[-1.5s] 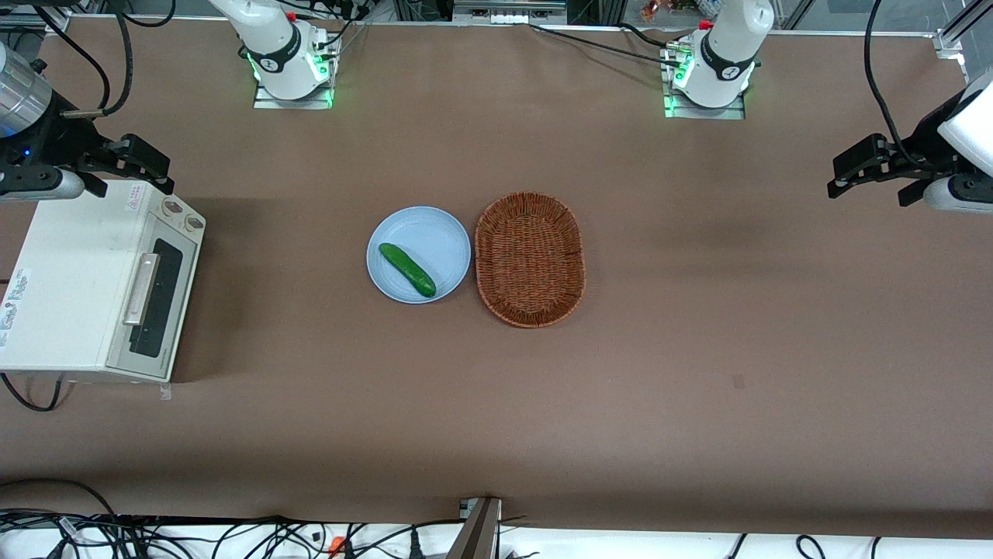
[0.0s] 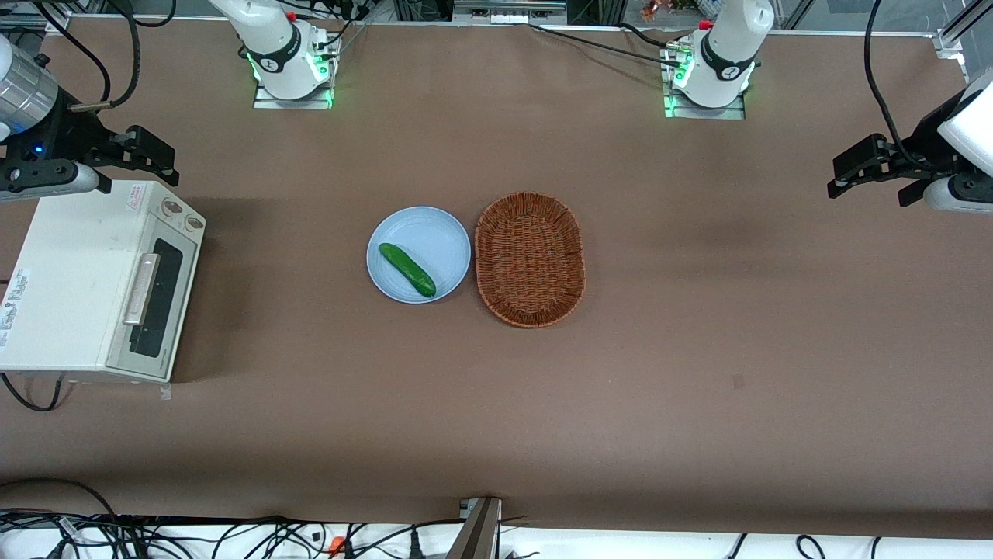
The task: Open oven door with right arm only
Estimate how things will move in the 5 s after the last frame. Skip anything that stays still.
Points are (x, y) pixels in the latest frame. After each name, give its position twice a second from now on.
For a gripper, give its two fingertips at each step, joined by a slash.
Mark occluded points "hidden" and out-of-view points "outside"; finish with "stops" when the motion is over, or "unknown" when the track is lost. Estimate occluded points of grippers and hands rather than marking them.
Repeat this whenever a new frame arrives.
oven door with glass window: (154, 298) (154, 298) (154, 298) (154, 298) (154, 298) (156, 298) (165, 298) (208, 306) (218, 312) stops
gripper: (113, 189)/(174, 182) (113, 188)/(174, 181) (115, 191)/(175, 182) (129, 256)/(163, 251) (140, 286)/(141, 286) (143, 292)/(144, 292) (151, 294)/(151, 294) (239, 317)/(240, 317) (267, 335)/(285, 341) (224, 314)/(271, 322) (156, 245)/(215, 242)

